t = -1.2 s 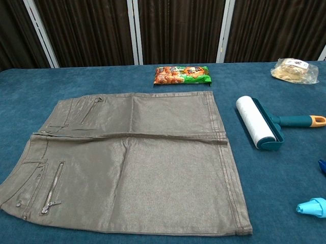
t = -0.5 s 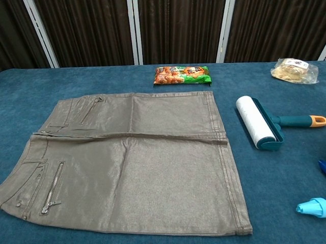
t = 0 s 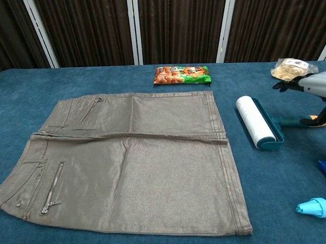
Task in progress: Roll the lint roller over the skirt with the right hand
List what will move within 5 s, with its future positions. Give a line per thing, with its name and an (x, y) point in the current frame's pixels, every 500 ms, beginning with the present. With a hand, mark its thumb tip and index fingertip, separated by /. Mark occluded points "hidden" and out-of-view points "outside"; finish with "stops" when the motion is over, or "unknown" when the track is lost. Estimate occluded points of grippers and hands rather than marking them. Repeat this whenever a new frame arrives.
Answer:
teal lint roller with white roll: (269, 123) (269, 123) (267, 120) (258, 103) (216, 100) (162, 152) (163, 168) (199, 148) (194, 159) (172, 184) (196, 167)
five-fingered robot hand: (301, 121)/(280, 91) (296, 130)/(278, 106) (293, 122)/(279, 112) (286, 102)/(276, 95) (249, 90)/(235, 84) (197, 126)/(180, 121) (194, 141)/(178, 138) (226, 126)/(212, 123) (220, 133)/(205, 130) (197, 151)/(180, 148) (220, 140)/(204, 136)

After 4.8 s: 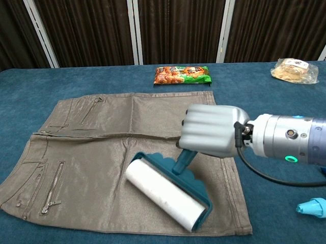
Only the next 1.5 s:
teal lint roller with white roll: (174, 184) (229, 142) (265, 121) (272, 119)
five-fingered robot hand: (198, 151)/(181, 148) (254, 123)/(240, 119) (294, 112)/(276, 102) (312, 119)/(276, 89)

